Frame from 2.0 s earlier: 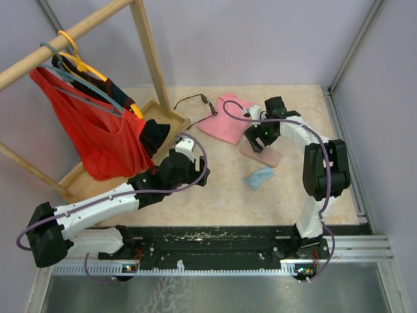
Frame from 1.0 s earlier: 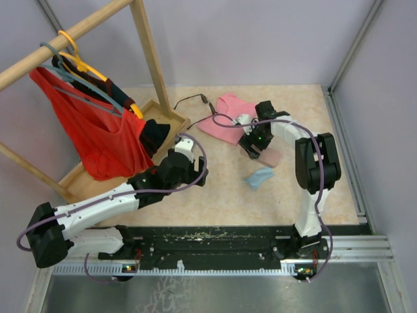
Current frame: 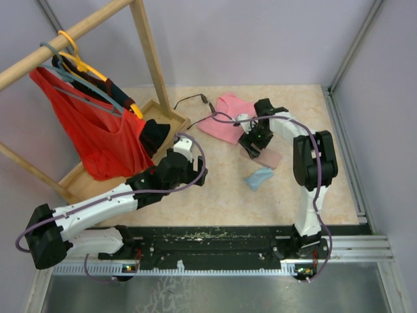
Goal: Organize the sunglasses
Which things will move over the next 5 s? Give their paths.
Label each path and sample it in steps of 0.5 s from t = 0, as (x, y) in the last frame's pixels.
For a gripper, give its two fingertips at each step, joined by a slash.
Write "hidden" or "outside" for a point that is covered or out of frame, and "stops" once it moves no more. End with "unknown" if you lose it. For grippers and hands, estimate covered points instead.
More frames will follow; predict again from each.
robot's right gripper: (251, 158)/(259, 147) (253, 141)/(254, 139) (250, 156)/(259, 141) (248, 159)/(258, 144) (248, 163)/(256, 149) (248, 161)/(258, 152) (250, 152)/(268, 146) (252, 153)/(269, 144) (251, 159)/(266, 148) stops

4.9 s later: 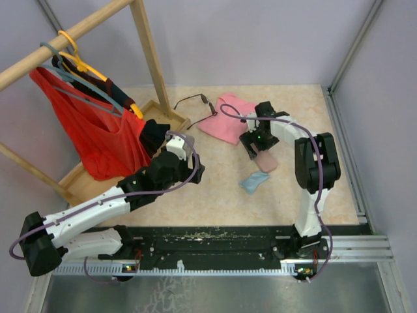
pink glasses case: (261, 155) (261, 155) (261, 155) (261, 155) (261, 155) (261, 155) (261, 155) (261, 150) (256, 144) (224, 157) (210, 164)
robot's left gripper: (184, 162)/(203, 167) (184, 162)/(203, 167) (184, 162)/(203, 167) (184, 162)/(203, 167) (184, 162)/(203, 167) (184, 162)/(203, 167) (184, 162)/(203, 167) (184, 162)/(203, 166) (180, 157)/(200, 161) (172, 143)/(190, 155) (165, 149)/(186, 155)
robot's right gripper: (251, 159)/(265, 149) (251, 159)/(265, 149) (251, 158)/(265, 149) (251, 157)/(265, 148) (251, 157)/(265, 148) (252, 157)/(265, 148) (252, 158)/(265, 149) (252, 157)/(264, 150) (251, 138)/(264, 130) (236, 126)/(241, 120) (218, 155)/(232, 142)

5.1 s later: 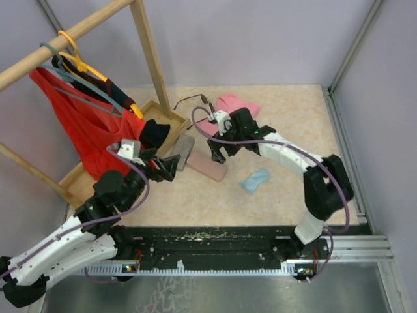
pink glasses case: (207, 166) (207, 166) (212, 170) (216, 174) (218, 177) stops
robot's left gripper: (157, 149)/(179, 154) (147, 157)/(169, 156) (148, 159)/(170, 158) (154, 162)/(176, 160) (158, 164)/(180, 161) (187, 167)/(209, 164) (210, 178)/(231, 175) (207, 179)/(228, 176) stops
robot's right gripper: (212, 159)/(225, 146) (204, 168)/(215, 156) (204, 176)/(213, 165) (217, 181)/(232, 177) (208, 173)/(230, 169) (250, 154)/(270, 163) (255, 157)/(274, 166) (254, 161)/(273, 169) stops

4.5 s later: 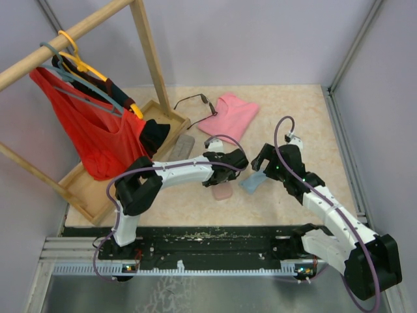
pink glasses case: (220, 179) (219, 179) (219, 179) (216, 164) (213, 153) (218, 161) (223, 170) (224, 173) (224, 172) (220, 167) (217, 146)
robot's left gripper: (208, 179)/(226, 175) (209, 179)/(226, 175) (210, 178)/(226, 175) (206, 168)/(223, 166) (203, 142)/(217, 147) (218, 152)/(223, 171) (220, 160)/(219, 184) (222, 161)/(222, 184) (222, 160)/(222, 183) (218, 157)/(219, 181) (207, 136)/(217, 154)
robot's right gripper: (253, 162)/(272, 170) (252, 162)/(272, 170) (252, 163)/(272, 171) (252, 159)/(271, 165) (241, 154)/(254, 143) (230, 173)/(231, 149) (227, 192)/(221, 162) (228, 191)/(222, 161) (222, 188)/(218, 164) (219, 181)/(217, 160) (216, 154)/(223, 139)

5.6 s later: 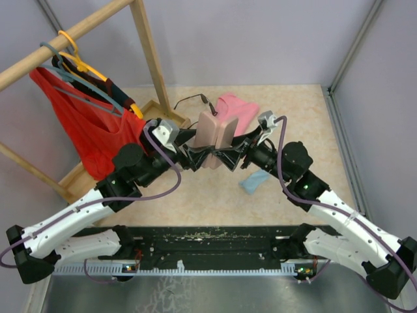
pink glasses case: (215, 140) (214, 152) (213, 157) (212, 162) (213, 164) (214, 166) (215, 168) stops
robot's left gripper: (200, 133)/(214, 147) (189, 130)/(205, 151) (160, 138)/(182, 146) (150, 143)/(173, 148) (146, 146)/(170, 151) (147, 148)/(171, 152) (147, 149)/(171, 153) (147, 149)/(171, 153) (147, 149)/(171, 154) (156, 151)/(179, 157) (168, 154)/(190, 161)
robot's right gripper: (215, 148)/(226, 138) (216, 161)/(225, 147) (224, 162)/(234, 146) (220, 167)/(227, 151) (222, 164)/(221, 152) (218, 169)/(215, 159) (220, 172)/(217, 161) (219, 174)/(216, 161) (219, 181)/(217, 165) (212, 192)/(219, 169) (212, 173)/(223, 151)

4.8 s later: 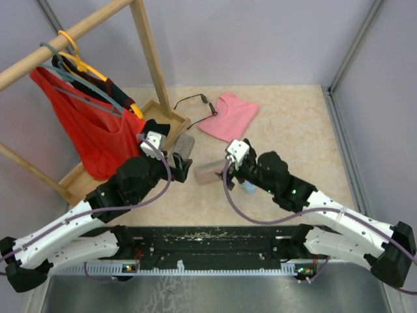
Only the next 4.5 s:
robot's left gripper: (169, 153)/(191, 160) (154, 153)/(177, 159) (154, 154)/(177, 159) (154, 154)/(177, 160) (152, 153)/(175, 159) (152, 153)/(175, 159) (156, 154)/(178, 161) stops
robot's right gripper: (215, 172)/(229, 152) (211, 169)/(224, 154) (211, 157)/(233, 164) (213, 162)/(231, 173) (213, 165)/(224, 172) (215, 166)/(222, 167) (215, 163)/(221, 161) (210, 161)/(221, 155) (213, 167)/(221, 164) (218, 171)/(222, 169)

